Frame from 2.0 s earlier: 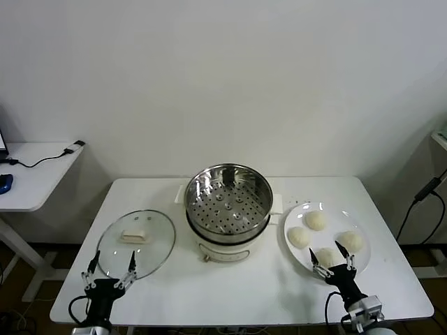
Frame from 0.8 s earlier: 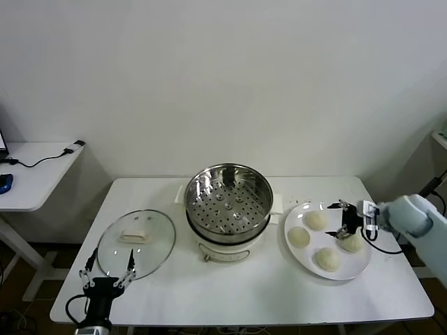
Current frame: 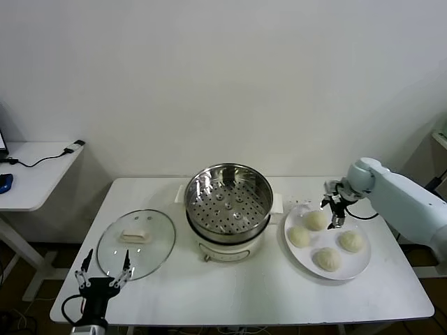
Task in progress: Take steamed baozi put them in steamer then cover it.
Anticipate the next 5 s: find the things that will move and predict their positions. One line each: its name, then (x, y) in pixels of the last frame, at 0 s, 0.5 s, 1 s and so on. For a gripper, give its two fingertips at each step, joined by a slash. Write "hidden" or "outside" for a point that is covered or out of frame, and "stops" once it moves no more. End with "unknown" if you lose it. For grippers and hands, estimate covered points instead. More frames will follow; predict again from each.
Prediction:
white baozi: (316, 220) (316, 220) (314, 219) (289, 193) (265, 167) (246, 160) (234, 182) (231, 189) stops
robot's right gripper: (322, 209)/(328, 231) (317, 211)/(323, 232) (315, 211)/(320, 229) (299, 182)/(309, 200) (256, 144)/(276, 157) (227, 165)/(249, 168) (221, 184)/(243, 184) (219, 188)/(243, 186) (233, 166)/(259, 171) (285, 168)/(298, 191) (310, 212)/(316, 235)

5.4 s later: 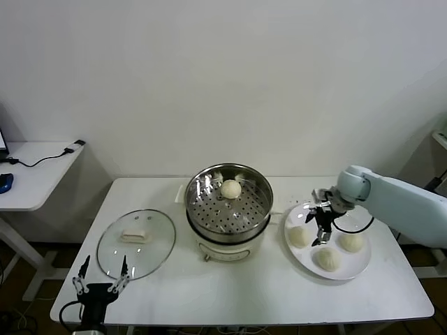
white baozi: (299, 237) (299, 233) (300, 229) (303, 210) (278, 164) (225, 172) (219, 187) (213, 202) (211, 206) stops
robot's right gripper: (307, 226)/(312, 249) (300, 227)/(304, 249) (299, 228)/(302, 246) (305, 193)/(307, 211) (268, 156)/(270, 174) (221, 171)/(223, 190) (213, 193)/(215, 212) (213, 197)/(215, 219) (232, 177)/(235, 199) (279, 182)/(285, 205) (316, 217)/(324, 242)

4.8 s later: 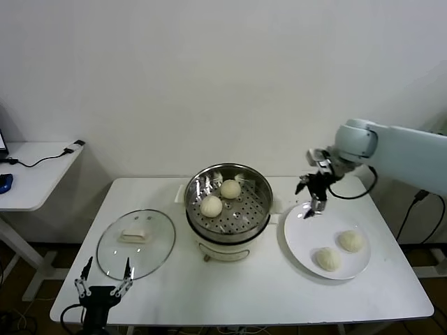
white baozi: (328, 259) (328, 259) (327, 259) (326, 254) (317, 223) (278, 182) (241, 192) (230, 214) (228, 226) stops
robot's left gripper: (92, 258)/(128, 258) (91, 261)/(127, 262) (91, 264)/(127, 264) (91, 264)/(127, 264) (94, 263)/(129, 263) (97, 260)/(133, 261) (102, 258)/(136, 260) (99, 262)/(133, 263) (99, 262)/(133, 264) (101, 259)/(136, 262) (102, 261)/(137, 263)
robot's right gripper: (305, 202)/(312, 226) (325, 234)/(334, 259) (328, 246)/(337, 271) (326, 248)/(334, 268) (314, 209)/(327, 226) (265, 164)/(285, 175) (221, 193)/(244, 195) (218, 224)/(242, 222) (216, 229)/(244, 226) (226, 200)/(254, 203) (272, 173)/(291, 193)

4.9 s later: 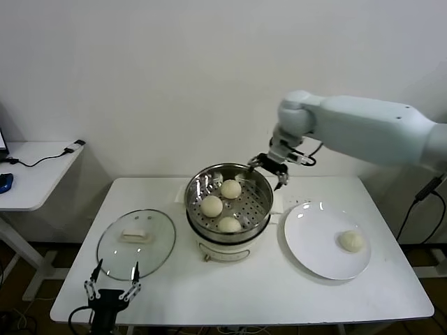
white baozi: (351, 241) (351, 241) (351, 241) (350, 241) (349, 239) (341, 230) (304, 190) (273, 173) (250, 189) (249, 198) (251, 204)
robot's left gripper: (102, 260)/(137, 262) (102, 262)/(137, 265) (102, 265)/(137, 268) (102, 266)/(137, 269) (102, 266)/(136, 269) (104, 266)/(139, 269) (110, 263)/(144, 266) (112, 259)/(147, 263) (108, 260)/(143, 263) stops
robot's right gripper: (259, 174)/(281, 191) (320, 196)/(330, 220) (351, 223)/(359, 247) (355, 228)/(362, 252) (348, 231)/(354, 252) (343, 223)/(347, 242) (309, 174)/(311, 192) (265, 160)/(267, 178) (248, 182)/(251, 200) (251, 196)/(255, 214) (251, 190)/(256, 212)

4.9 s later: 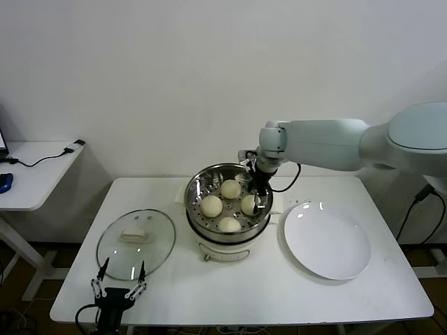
glass lid with white handle: (136, 244) (136, 244) (136, 244) (136, 244) (136, 244) (136, 244) (136, 244) (136, 244) (136, 244) (130, 243) (119, 233)
robot's left gripper: (109, 259)/(143, 262) (107, 257)/(141, 261) (105, 251)/(140, 255) (101, 246)/(135, 253) (107, 228)/(130, 245) (128, 227)/(134, 245) (134, 224)/(138, 240) (132, 216)/(136, 232) (136, 218)/(139, 227) (135, 222)/(135, 224) (111, 211)/(111, 213)
robot's right gripper: (251, 192)/(256, 214) (251, 169)/(254, 192) (260, 146)/(253, 169) (288, 147)/(271, 164) (322, 178)/(300, 189) (344, 210)/(321, 217) (347, 222)/(323, 228) (346, 226)/(323, 233) stops

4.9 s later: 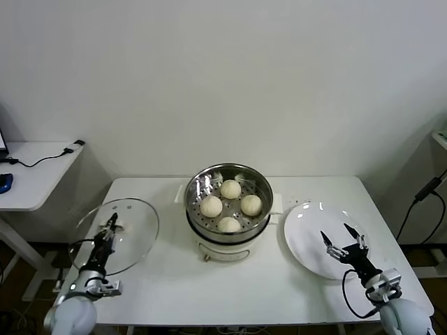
glass lid with white handle: (115, 237) (135, 221) (156, 205) (191, 195) (228, 196) stops
robot's left gripper: (116, 214)/(117, 215) (96, 196)/(98, 198) (134, 172)/(135, 174) (192, 167)/(193, 169) (230, 166)/(231, 168) (233, 170)/(233, 172) (232, 172)/(232, 174) (231, 173)/(232, 175) (232, 173)/(232, 175) (233, 167)/(234, 181) (216, 169)/(221, 190)
robot's right gripper: (344, 227)/(320, 234) (344, 222)/(321, 230) (338, 215)/(315, 223) (338, 214)/(316, 222) (344, 217)/(322, 225) stops

